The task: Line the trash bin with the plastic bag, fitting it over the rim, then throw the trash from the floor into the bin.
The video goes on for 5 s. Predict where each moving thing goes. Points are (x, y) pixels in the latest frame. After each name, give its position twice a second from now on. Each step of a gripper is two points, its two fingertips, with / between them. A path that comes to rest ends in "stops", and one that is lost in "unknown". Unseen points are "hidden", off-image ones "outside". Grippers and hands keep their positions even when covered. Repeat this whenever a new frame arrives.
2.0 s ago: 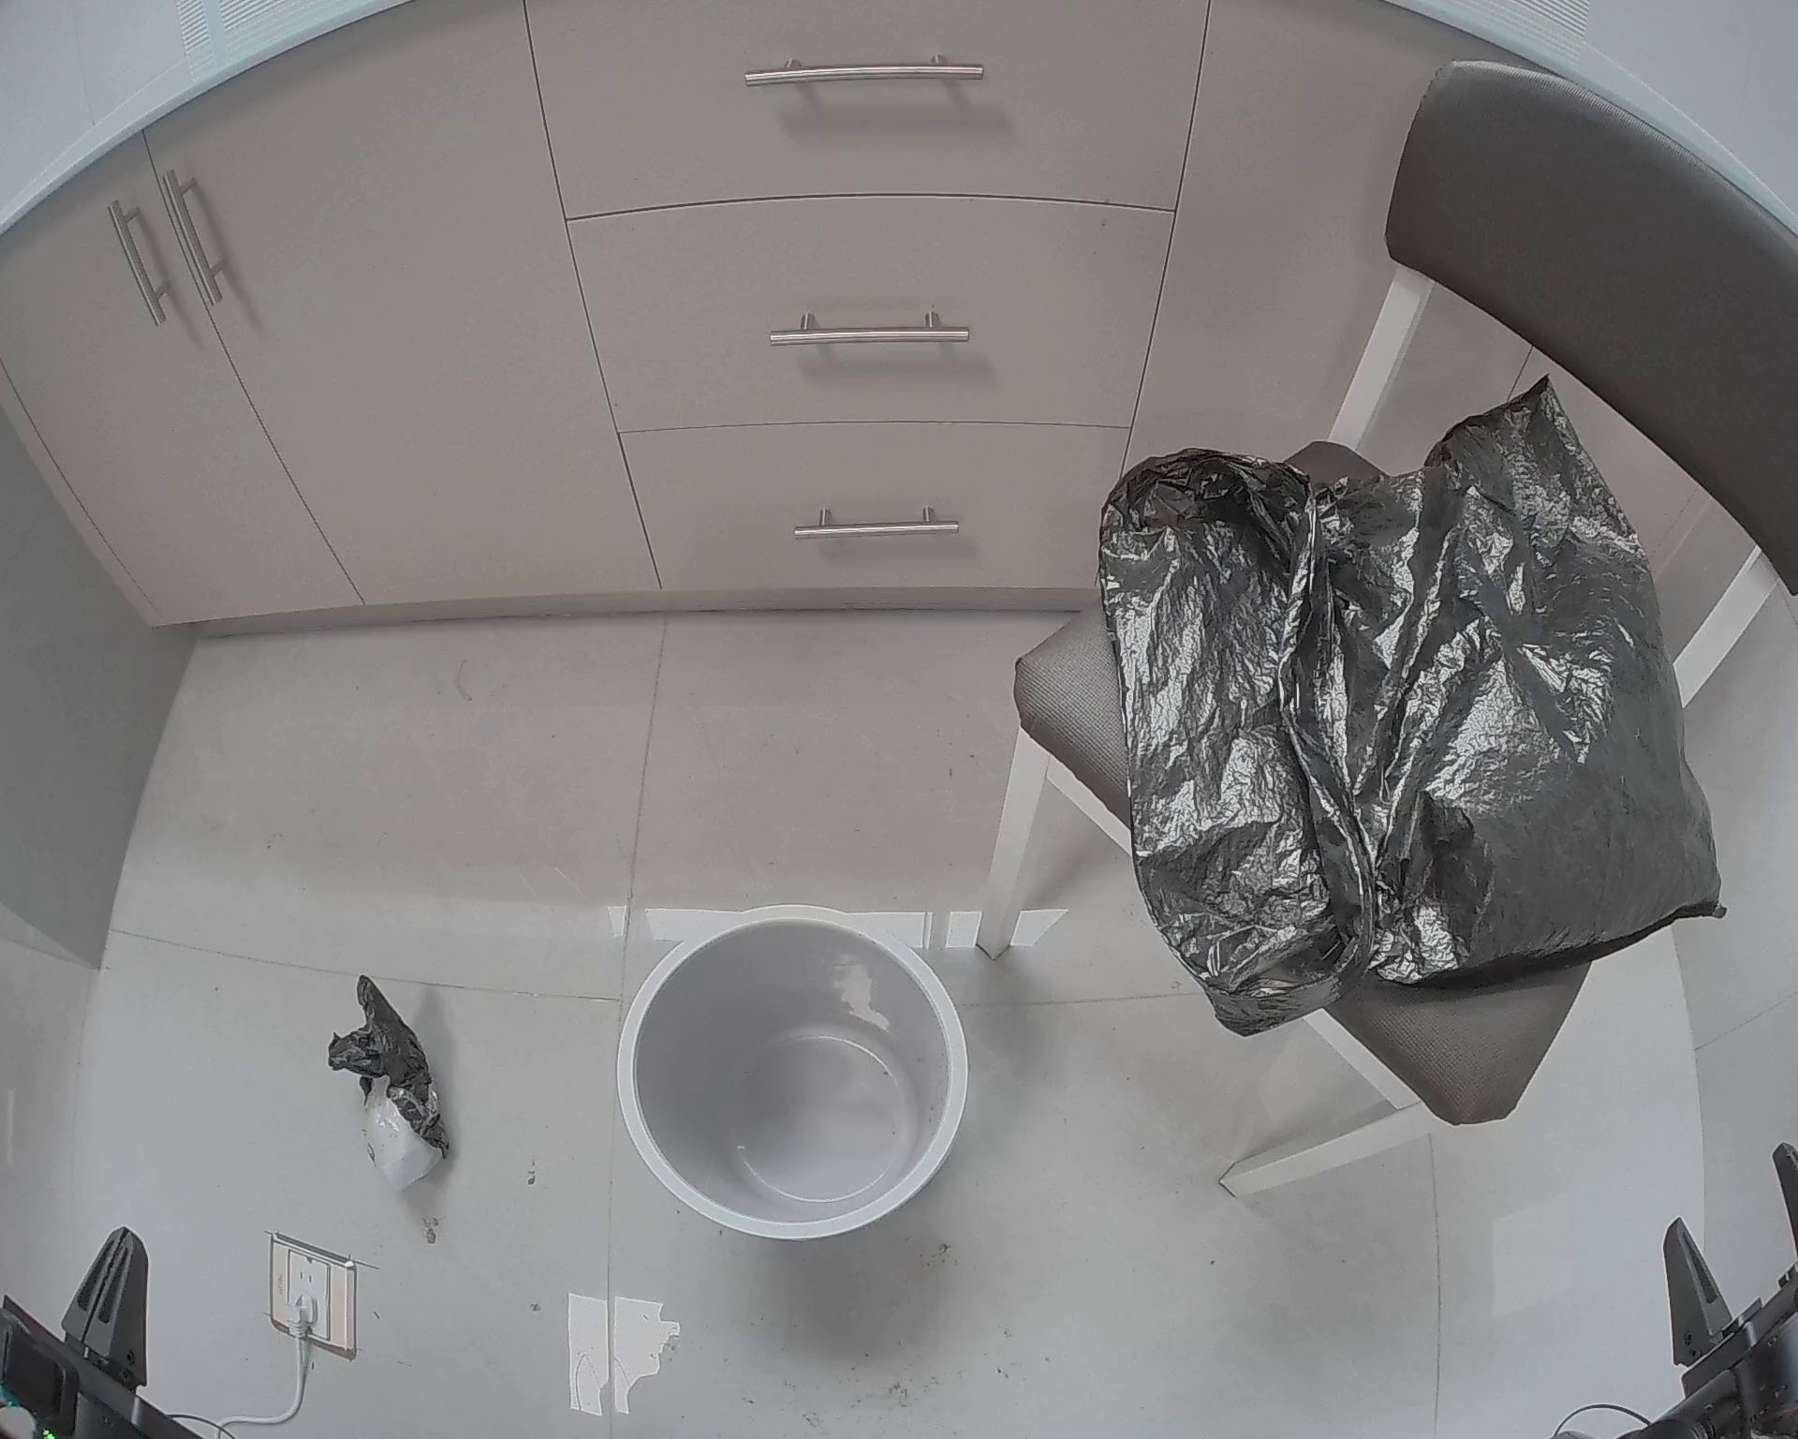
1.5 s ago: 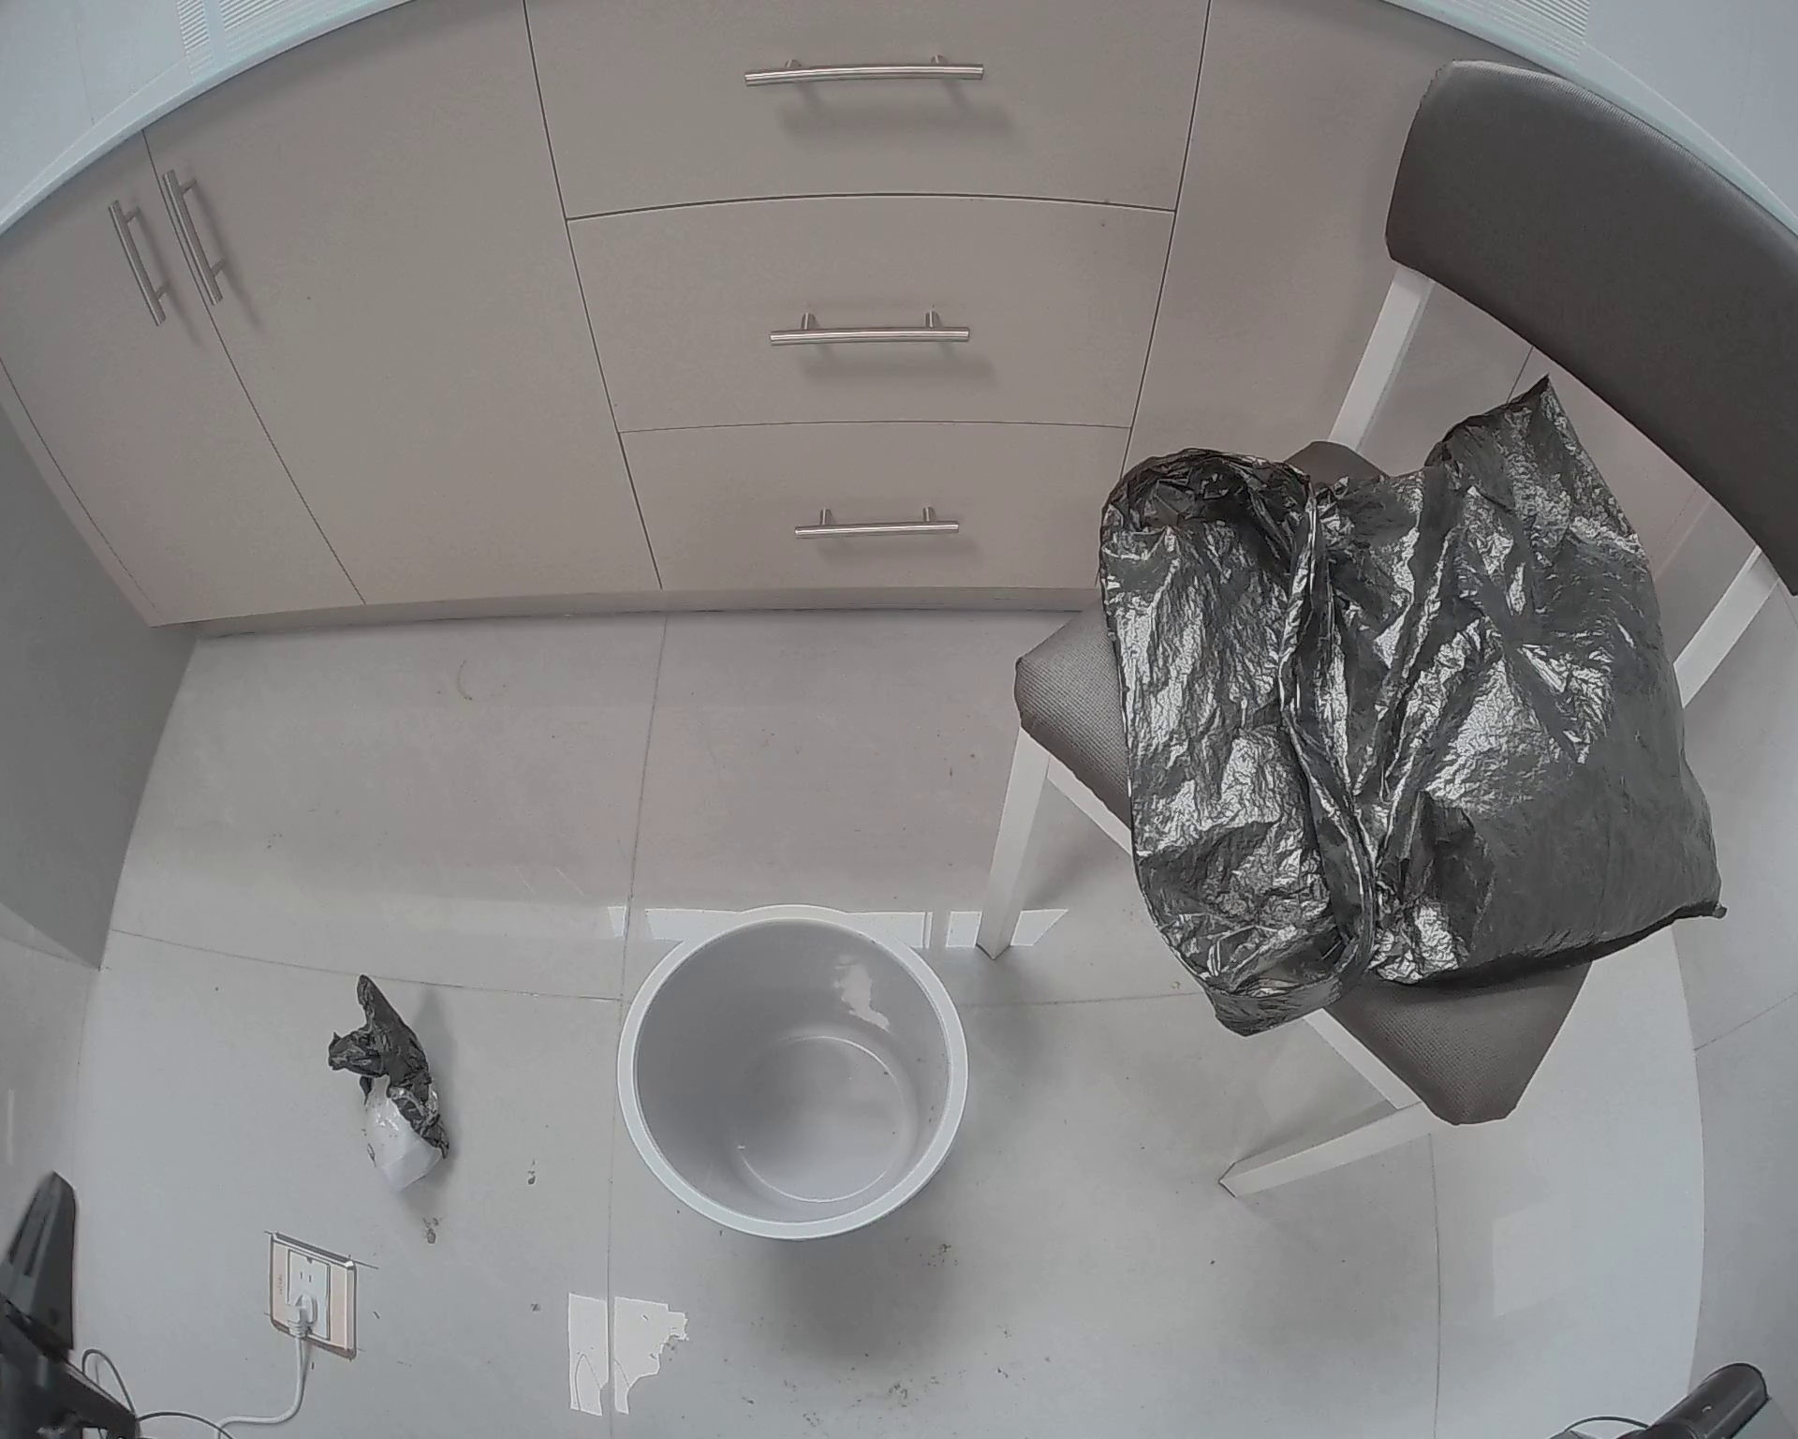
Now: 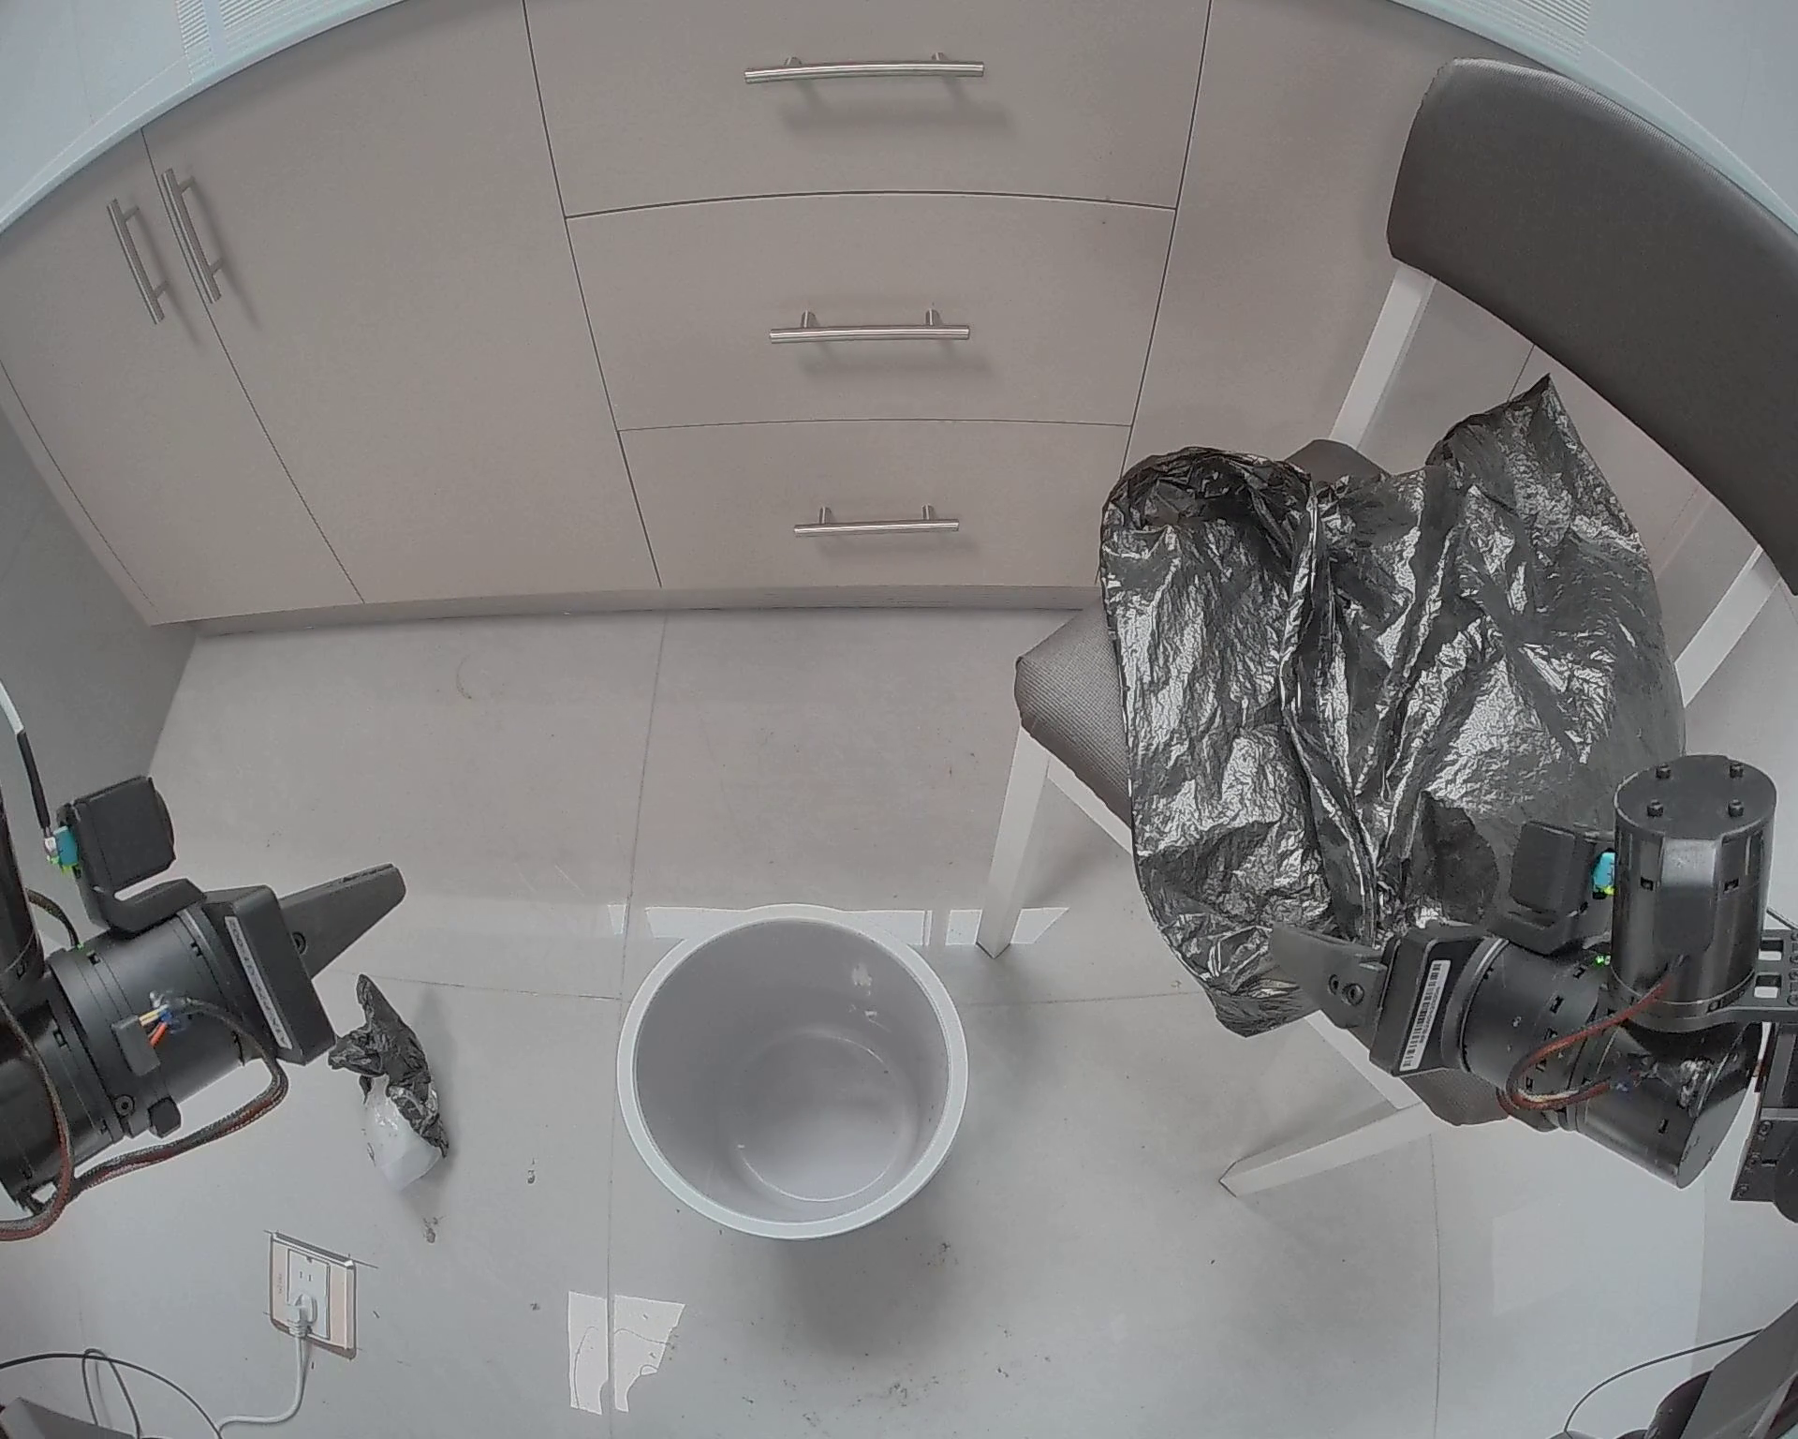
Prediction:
black plastic trash bag: (1396, 714) (1396, 714) (1396, 714) (1392, 707) (1381, 690) (1369, 673) (1369, 663) (1387, 661) (1422, 652) (1469, 648) (1503, 687)
robot's left gripper: (392, 882)/(397, 882) (406, 868)/(411, 867) (410, 867)/(415, 866) (413, 854)/(418, 853) (418, 846)/(423, 845) (419, 829)/(424, 827) (423, 818)/(428, 817) (542, 719)/(546, 715) (812, 646)/(816, 640) (886, 669)/(912, 620) (960, 836)/(1050, 692)
robot's right gripper: (1282, 920)/(1430, 918) (1278, 876)/(1434, 889) (1310, 845)/(1462, 870) (1308, 874)/(1454, 888) (1387, 872)/(1394, 873) (1340, 834)/(1346, 837) (1353, 771)/(1353, 777) (1424, 676)/(1421, 681) (1515, 499)/(1508, 506) (1679, 328)/(1670, 336) outside/(1796, 332)

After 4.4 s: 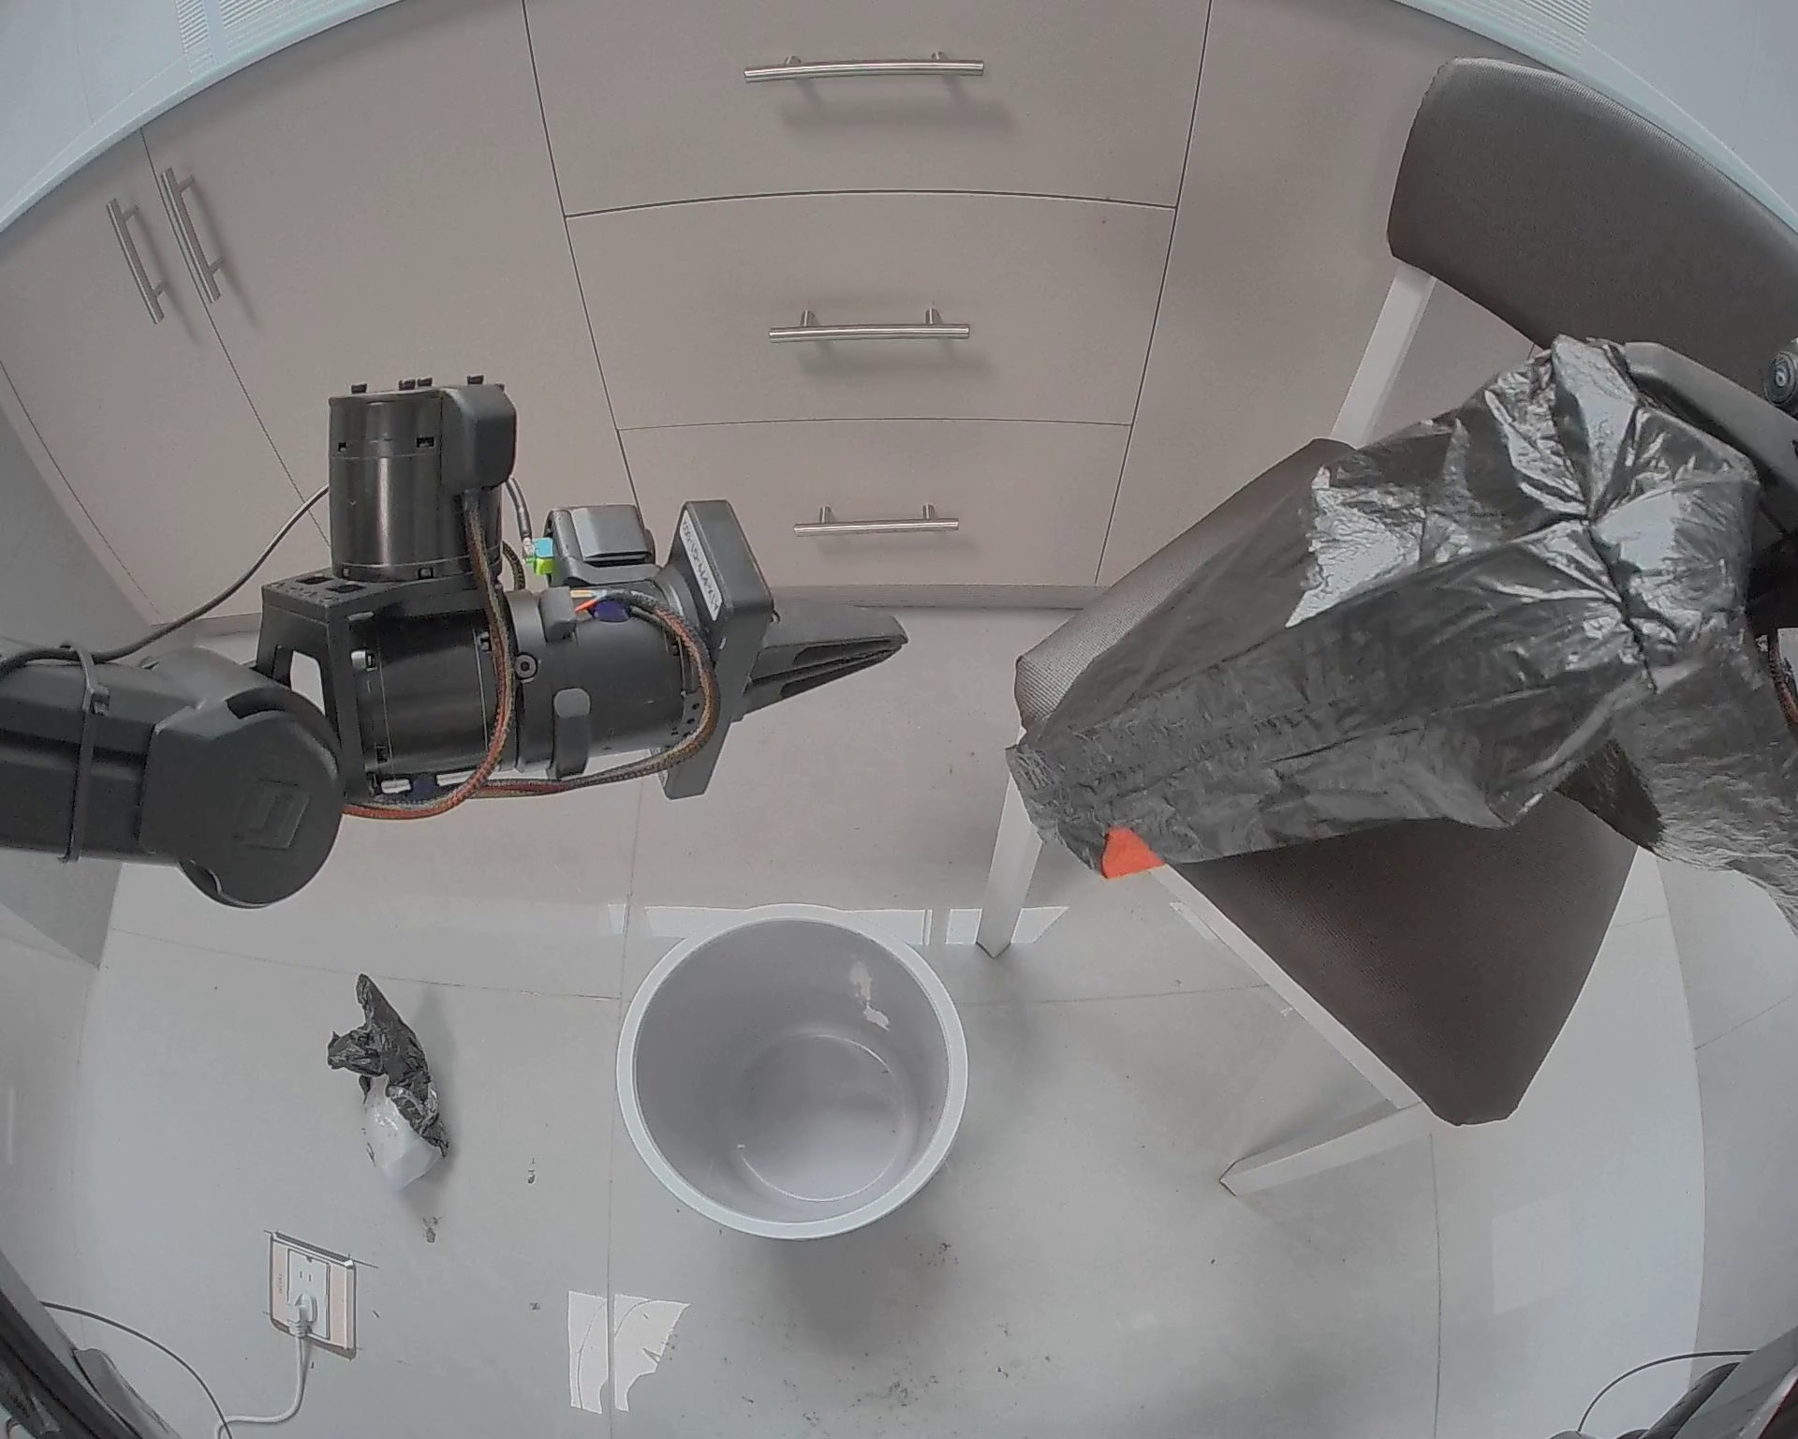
black plastic trash bag: (1461, 641) (1503, 675) (1503, 736) (1501, 782) (1477, 786) (1379, 754) (1211, 780) (1044, 917) (876, 1055) (798, 1131) (737, 1170)
robot's left gripper: (889, 642)/(896, 630) (936, 816)/(1022, 667) (1048, 889)/(1157, 750) (1098, 903)/(1182, 806) (1130, 851)/(1135, 845) (986, 682)/(990, 673) (740, 576)/(742, 563) (584, 639)/(586, 626) (464, 793)/(464, 782) (460, 999)/(463, 994) (461, 1019)/(463, 1015)
robot's right gripper: (1641, 348)/(1632, 356) outside/(1788, 323) outside outside/(1795, 374) (1782, 372)/(1770, 380) (1709, 354)/(1697, 361) (1642, 250)/(1622, 260) (1391, 659)/(1359, 673) (1122, 1350)/(1094, 1342) outside (770, 996)/(772, 995)

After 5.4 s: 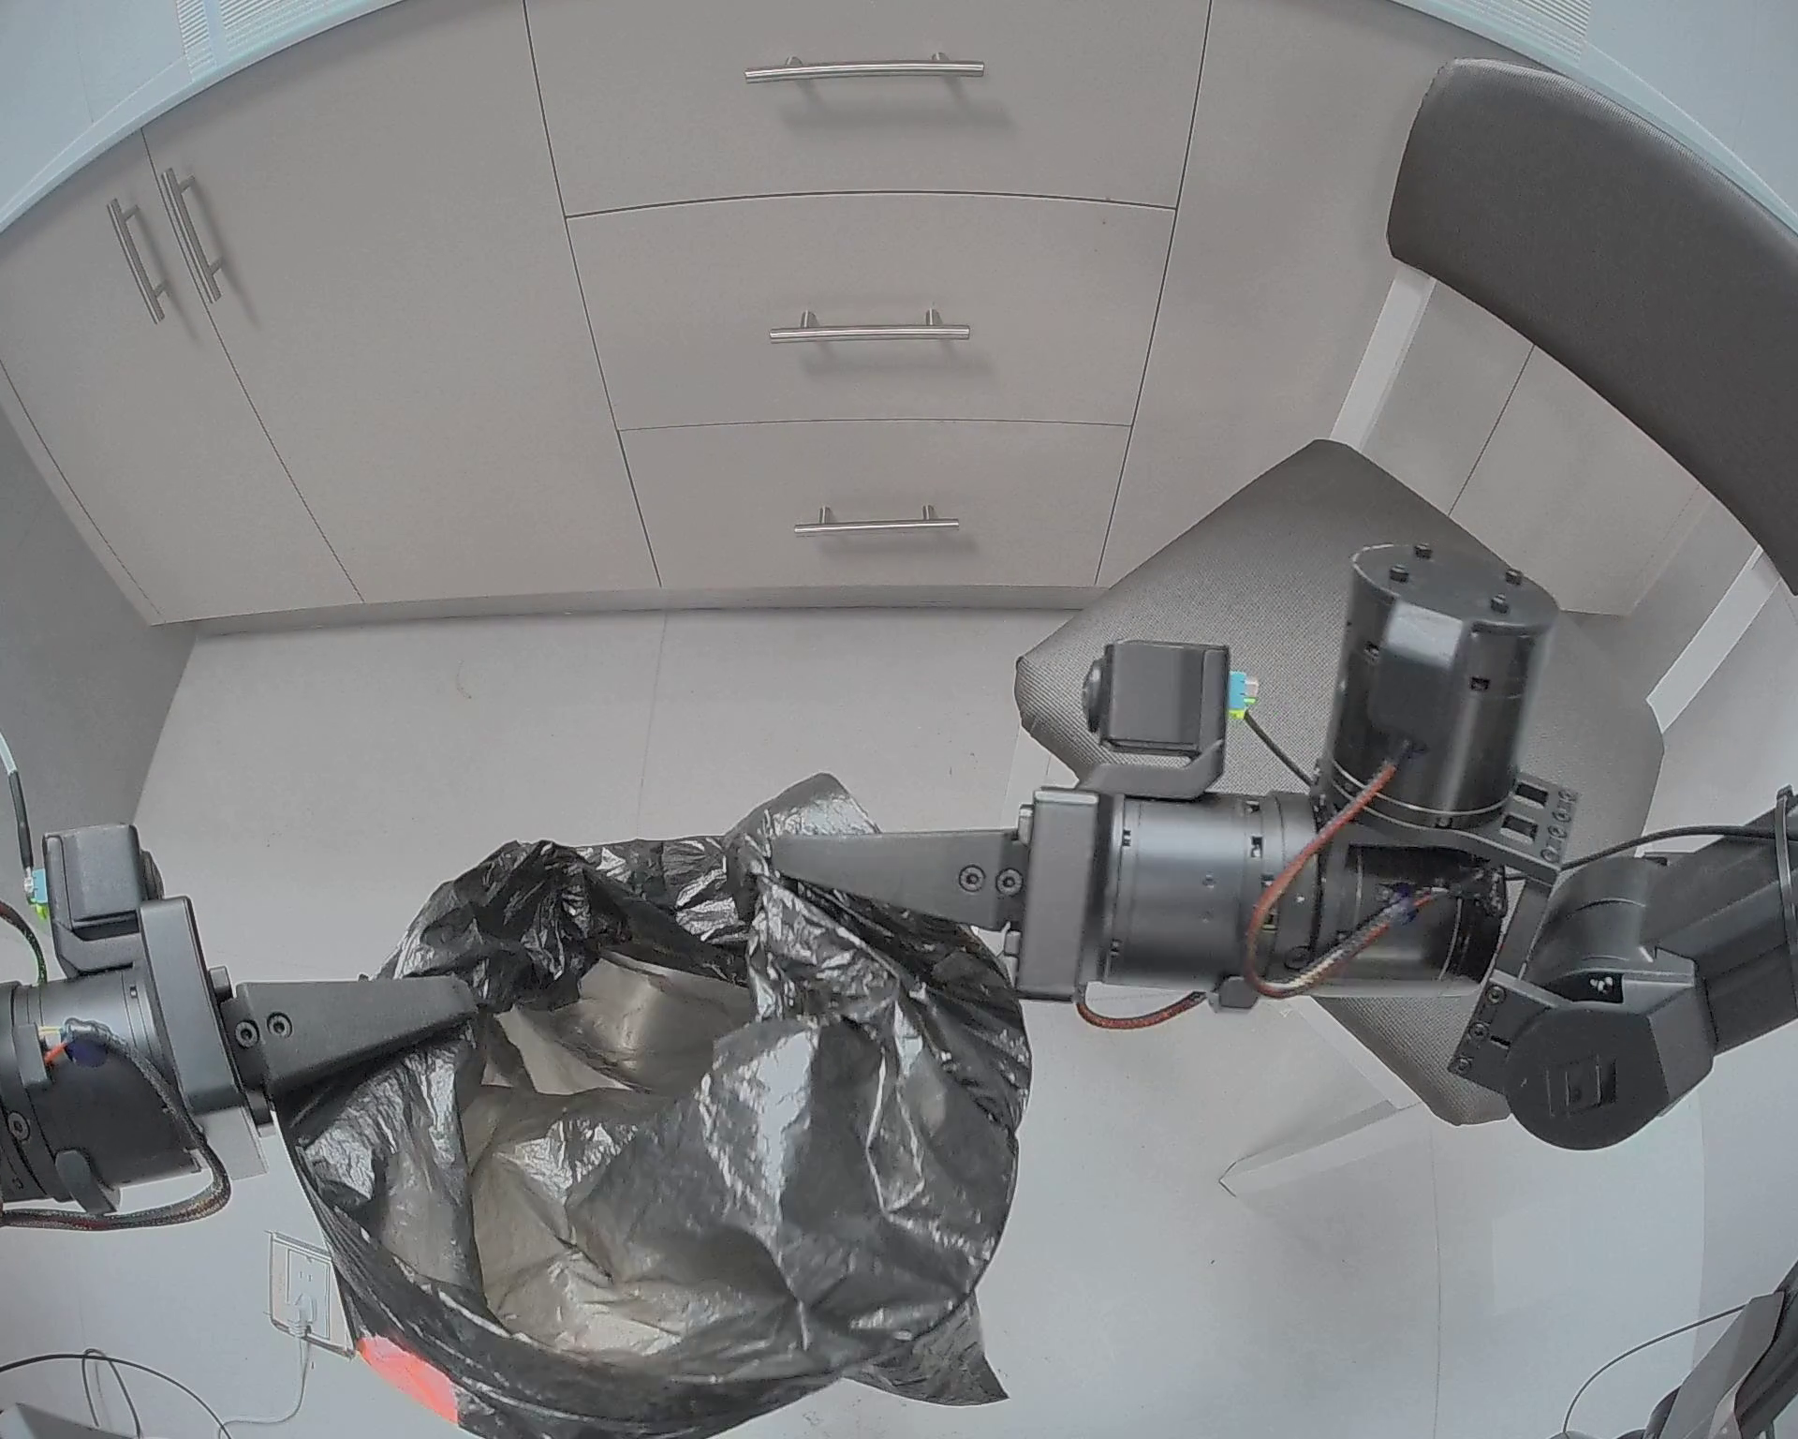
black plastic trash bag: (674, 1127) (719, 1040) (868, 1034) (861, 1126) (842, 1183) (802, 1173) (781, 1124) (815, 1074) (840, 1063) (843, 1070) (843, 1079)
robot's left gripper: (459, 1005)/(462, 1000) (496, 965)/(498, 960) (641, 979)/(645, 974) (630, 1095)/(635, 1091) (601, 1151)/(605, 1148) (545, 1121)/(550, 1118) (552, 1031)/(556, 1028) (581, 1002)/(586, 999) (621, 1009)/(625, 1007) (586, 1036)/(591, 1034) (583, 1058)/(587, 1057)
robot's right gripper: (777, 837)/(782, 837) (868, 695)/(876, 695) (937, 709)/(945, 709) (817, 852)/(827, 851) (743, 973)/(754, 971) (589, 1031)/(599, 1028) (643, 979)/(652, 978) (723, 917)/(731, 917) (802, 924)/(810, 924) (823, 951)/(830, 951) (836, 975)/(844, 975)

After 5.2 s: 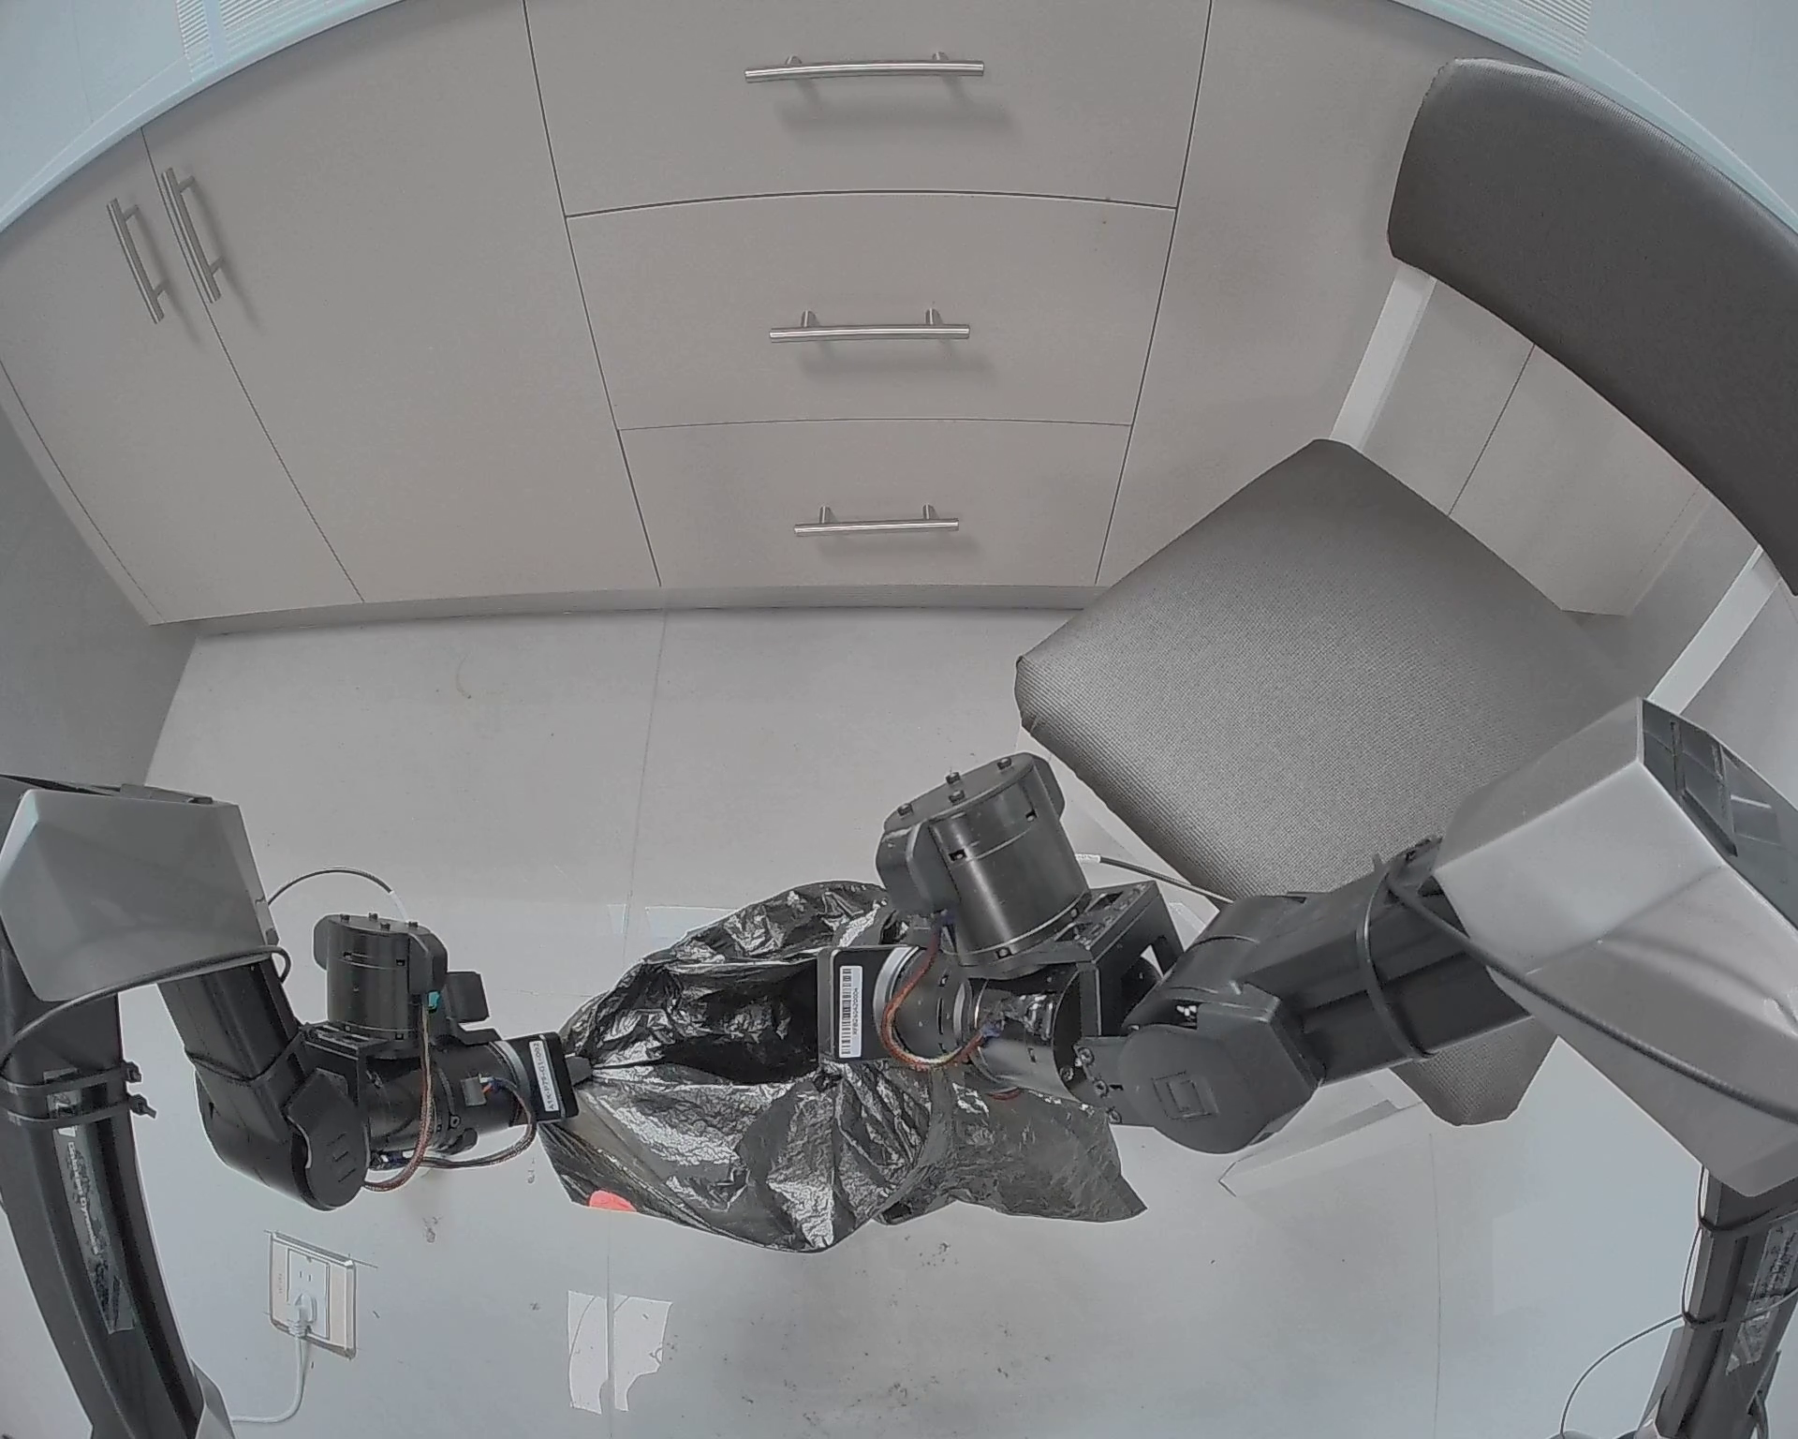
robot's left gripper: (583, 1066)/(588, 1066) (551, 1110)/(652, 1102) (502, 1021)/(607, 1005) (507, 1004)/(610, 985) (531, 1005)/(636, 988) (540, 1006)/(644, 989) (517, 1001)/(621, 981) (506, 1010)/(608, 988) (528, 1004)/(628, 983) (524, 993)/(625, 970) (498, 992)/(604, 970)
robot's right gripper: (845, 972)/(852, 972) (852, 993)/(860, 993) (848, 996)/(855, 996) (845, 986)/(852, 986) (843, 986)/(851, 986) (842, 986)/(849, 986) (835, 998)/(842, 997) (837, 1009)/(845, 1008) (835, 1006)/(842, 1006) (831, 1014)/(838, 1014) (827, 1019)/(834, 1018)

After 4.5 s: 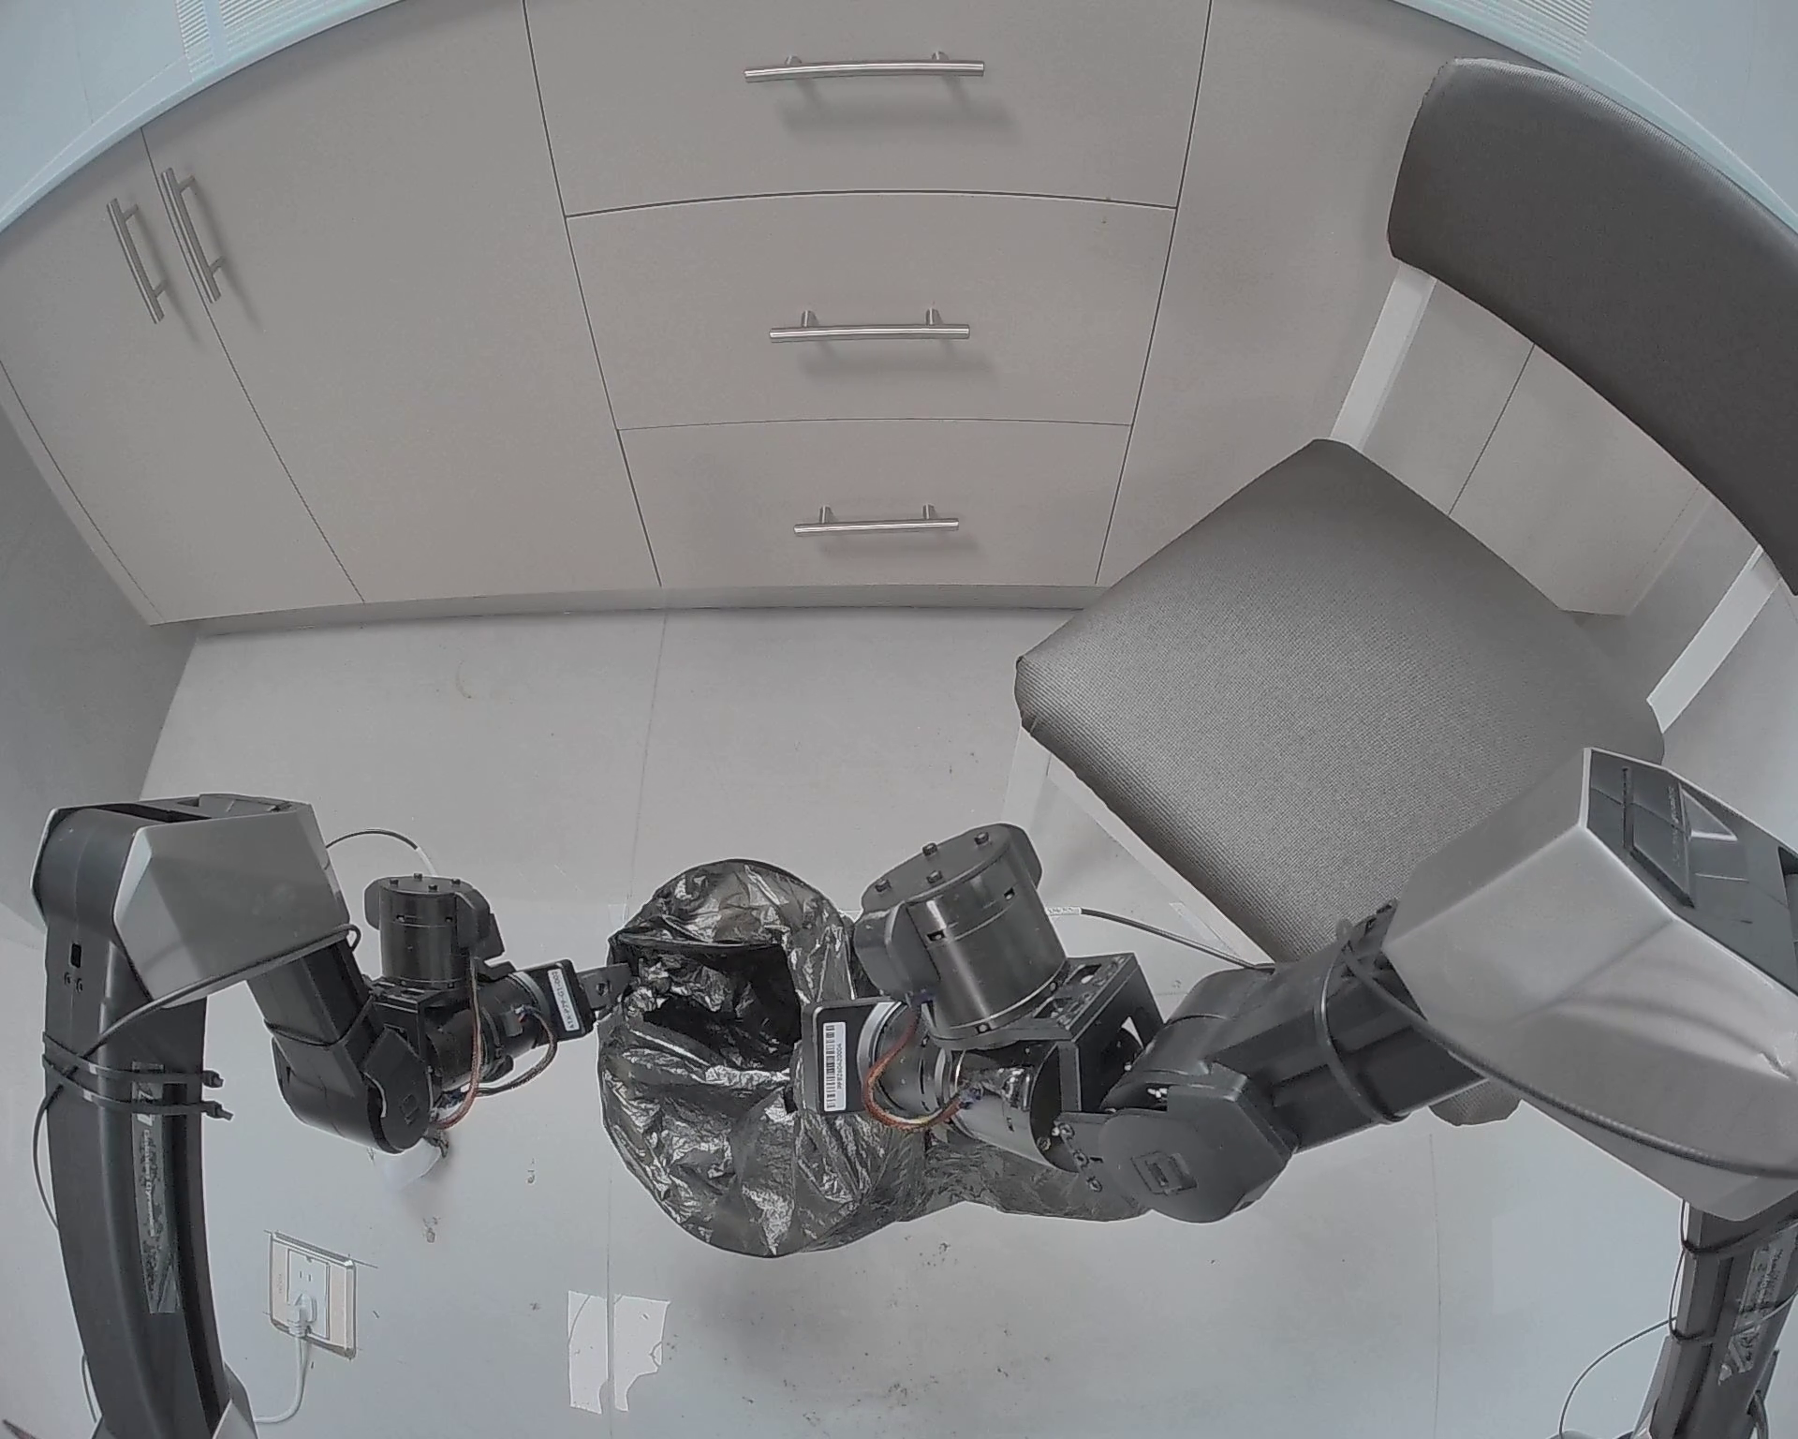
black plastic trash bag: (837, 1071) (837, 1071) (837, 1065) (837, 1060) (840, 1060) (842, 1056) (839, 1050) (835, 1037) (834, 1030) (828, 1024) (822, 1020)
robot's left gripper: (524, 993)/(625, 970) (498, 992)/(604, 970) (601, 1062)/(726, 1100) (688, 1201)/(809, 1295) (769, 1148)/(891, 1239) (795, 1149)/(906, 1225) (839, 1155)/(844, 1157) (836, 1136)/(841, 1138) (802, 1107)/(808, 1109) (778, 1072)/(783, 1074) (769, 1060)/(774, 1061)
robot's right gripper: (831, 1014)/(838, 1014) (827, 1019)/(834, 1018) (830, 997)/(837, 996) (823, 978)/(831, 978) (821, 976)/(828, 975) (811, 970)/(818, 969) (815, 975)/(823, 974) (736, 976)/(898, 958) (875, 949)/(1037, 938) (942, 1021)/(1102, 999) (950, 1063)/(1107, 1036)

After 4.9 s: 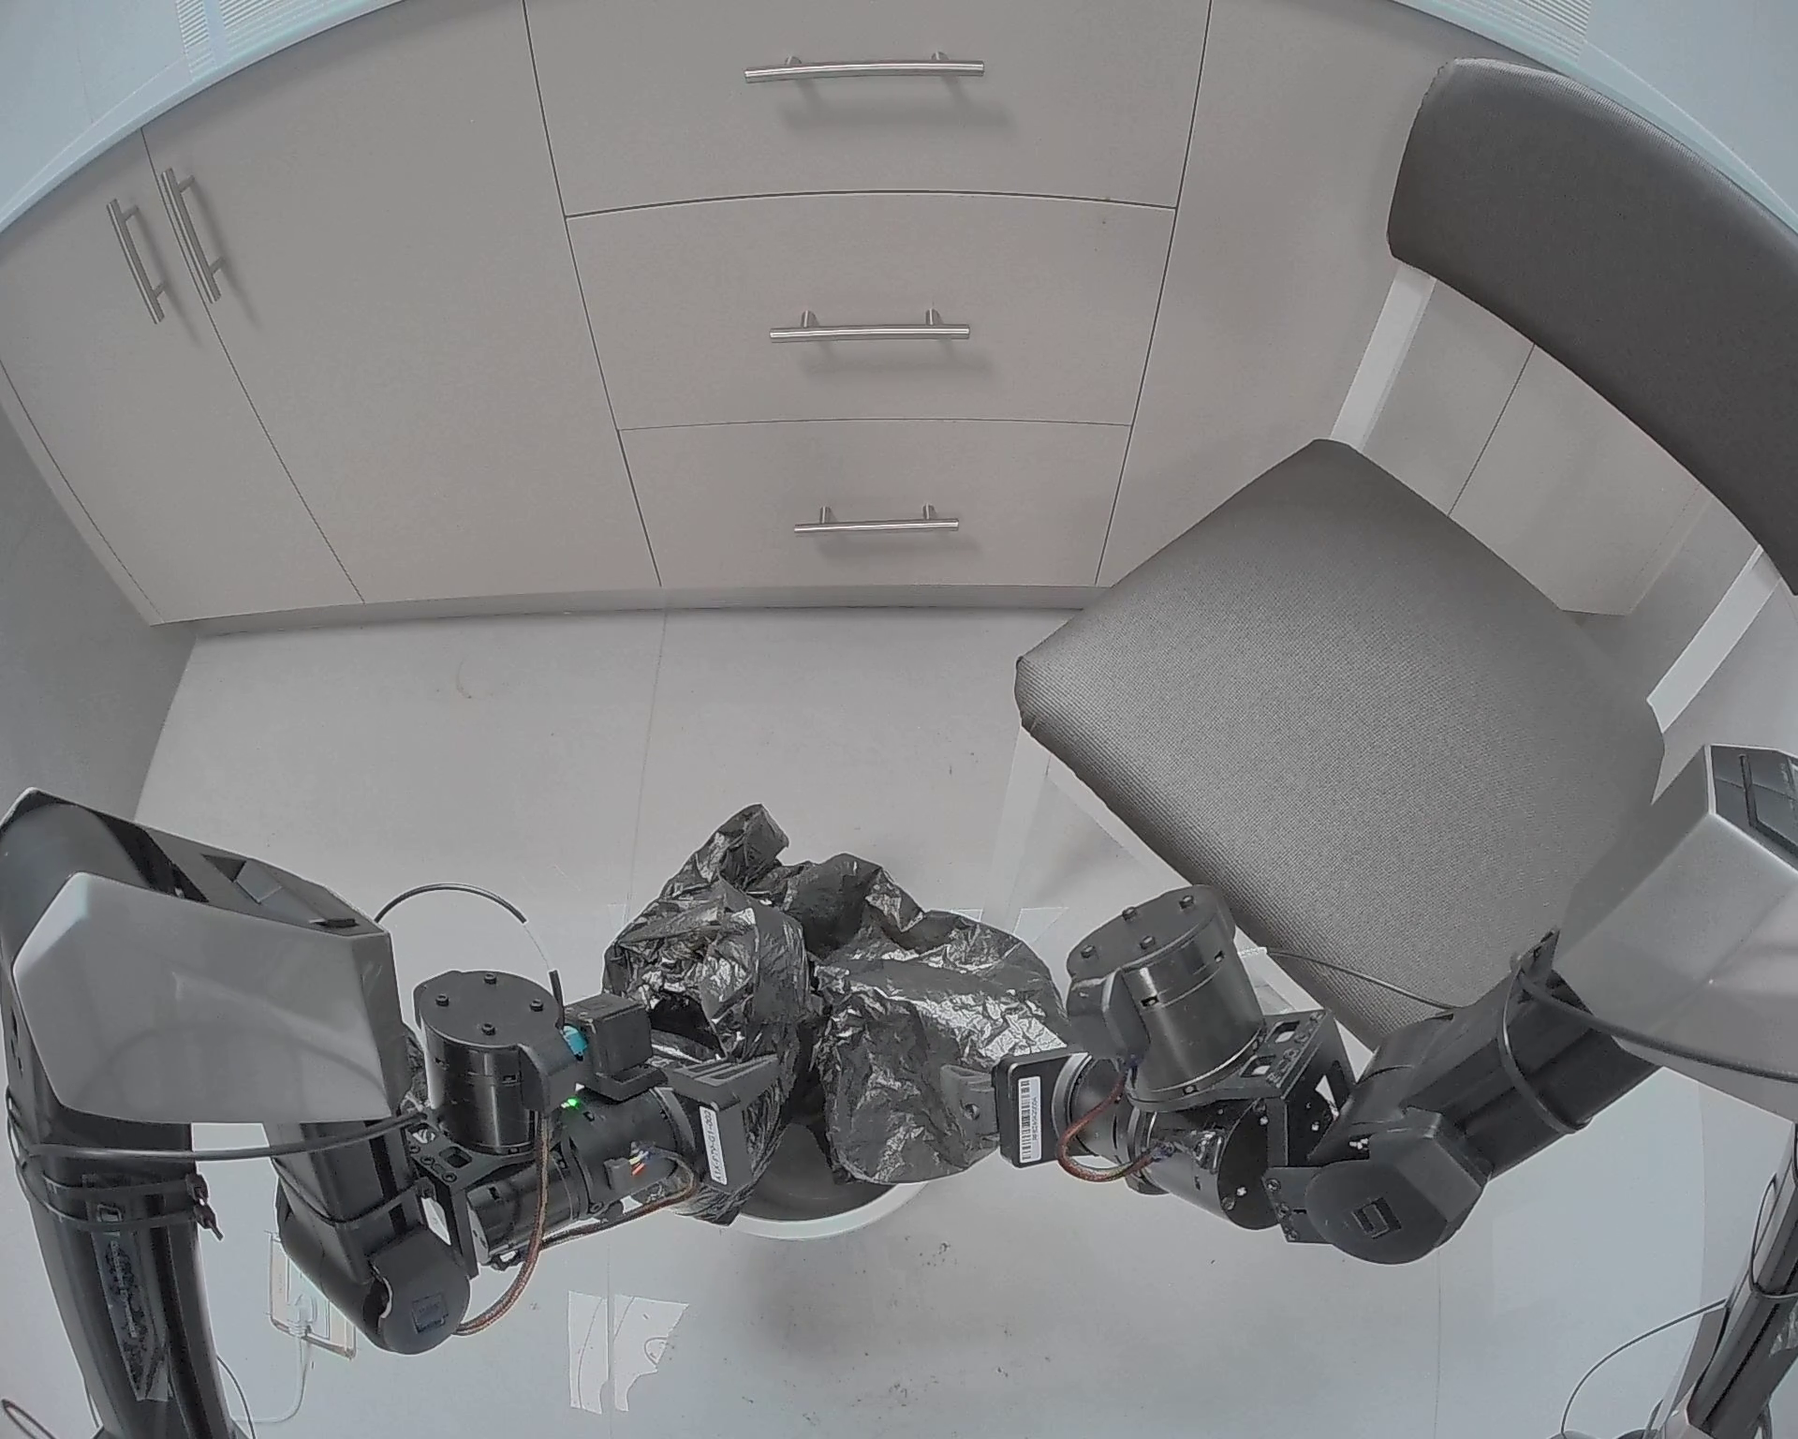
black plastic trash bag: (823, 1020) (815, 1019) (802, 1016) (768, 1013) stops
robot's left gripper: (769, 1062)/(774, 1064) (763, 1053)/(769, 1055) (758, 1044)/(764, 1046) (751, 1023)/(757, 1023) (728, 1014)/(734, 1015) (705, 1007)/(710, 1008) (704, 1021)/(710, 1022) stops
robot's right gripper: (951, 1063)/(1108, 1035) (973, 1071)/(1072, 1053) (969, 1044)/(976, 1043) (837, 1026)/(843, 1024) (798, 1082)/(805, 1081) (805, 1090)/(811, 1089) (830, 1087)/(844, 1083) (765, 1103)/(896, 1070) (793, 1071)/(936, 1039) (859, 1006)/(1004, 985) (917, 967)/(1057, 955)

